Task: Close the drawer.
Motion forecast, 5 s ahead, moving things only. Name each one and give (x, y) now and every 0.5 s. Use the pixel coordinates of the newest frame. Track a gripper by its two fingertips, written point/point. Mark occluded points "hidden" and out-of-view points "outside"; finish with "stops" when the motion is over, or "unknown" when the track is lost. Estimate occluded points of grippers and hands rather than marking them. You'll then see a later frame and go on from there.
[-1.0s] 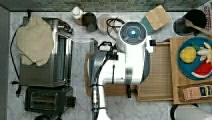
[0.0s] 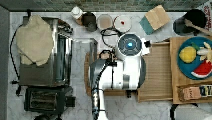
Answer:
wooden drawer with black handle: (154, 72) (154, 72) (154, 72) (155, 72) (156, 72) (156, 72) (165, 71) (175, 71) (187, 70) (189, 70) (189, 70)
gripper: (126, 59)/(123, 57) (121, 66)/(118, 66) (120, 71)/(117, 71) (120, 70)/(117, 70) (121, 73)/(118, 73) (126, 74)/(124, 75) (131, 72)/(128, 72) (145, 71)/(142, 71) (159, 70)/(156, 70) stops

